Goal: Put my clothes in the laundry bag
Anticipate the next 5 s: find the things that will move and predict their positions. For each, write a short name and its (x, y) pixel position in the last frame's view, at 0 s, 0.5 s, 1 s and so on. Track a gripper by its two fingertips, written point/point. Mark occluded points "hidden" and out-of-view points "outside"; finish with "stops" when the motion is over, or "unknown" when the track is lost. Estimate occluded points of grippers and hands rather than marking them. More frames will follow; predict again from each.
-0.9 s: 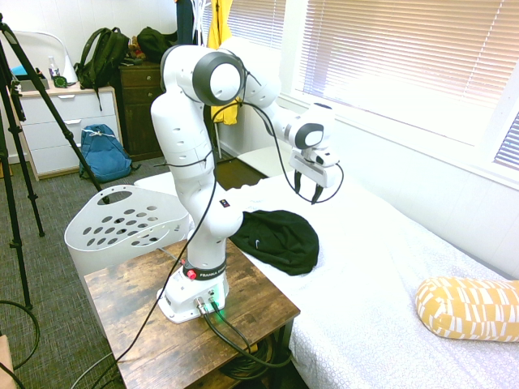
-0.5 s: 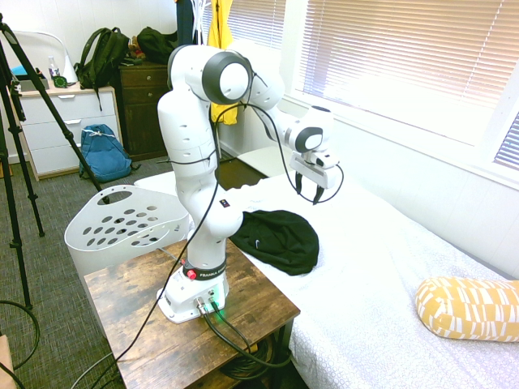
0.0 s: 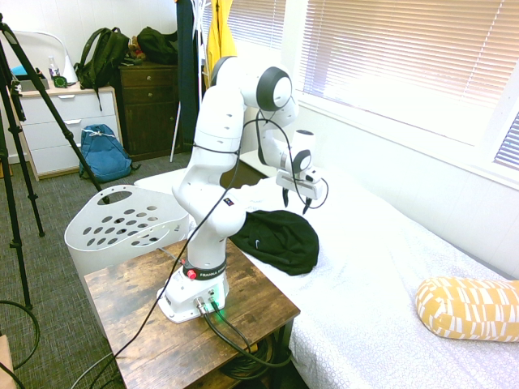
black shorts: (275, 240) (275, 240) (275, 240) (275, 240) (275, 241) (275, 241) (275, 241) (273, 233) (256, 205) (191, 180) (156, 178)
gripper: (305, 212)/(289, 205) (299, 238)/(282, 234) (299, 263)/(282, 260) (299, 264)/(282, 260) (294, 264)/(282, 261) (289, 262)/(285, 261) (289, 261)/(285, 260) (297, 224)/(297, 224) (280, 170)/(279, 170) (217, 105)/(217, 105) (170, 127)/(170, 127)

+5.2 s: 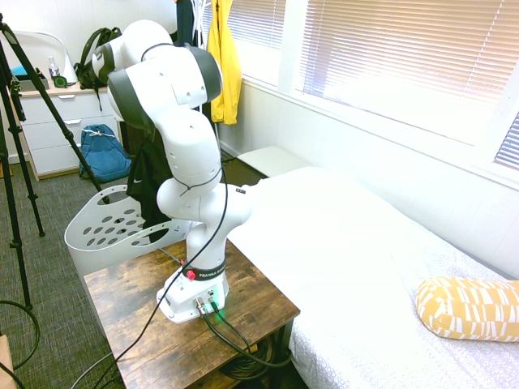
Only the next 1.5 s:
black shorts: (153, 186) (134, 201) hidden hidden
gripper: (151, 147)/(151, 147) (125, 163)/(125, 163) (118, 174)/(118, 174) (132, 174)/(125, 173)

